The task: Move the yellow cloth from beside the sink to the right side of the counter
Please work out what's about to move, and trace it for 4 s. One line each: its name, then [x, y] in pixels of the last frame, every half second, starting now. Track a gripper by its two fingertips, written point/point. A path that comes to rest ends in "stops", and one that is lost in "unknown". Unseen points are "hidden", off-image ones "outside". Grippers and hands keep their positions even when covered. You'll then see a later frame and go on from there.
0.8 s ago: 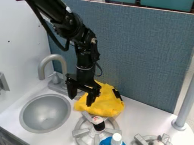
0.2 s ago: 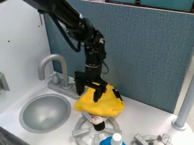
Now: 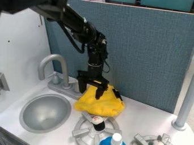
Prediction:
yellow cloth: [100, 100] [100, 100] [101, 100] [102, 102] [117, 110] [135, 119] [139, 121] stops
black robot gripper: [82, 93]/[97, 99] [84, 92]/[98, 98] [87, 95]/[100, 101] [90, 98]/[102, 103] [105, 104]/[118, 110] [124, 110]/[137, 117] [126, 107]/[140, 115] [123, 102]/[138, 111] [122, 99]/[137, 108]

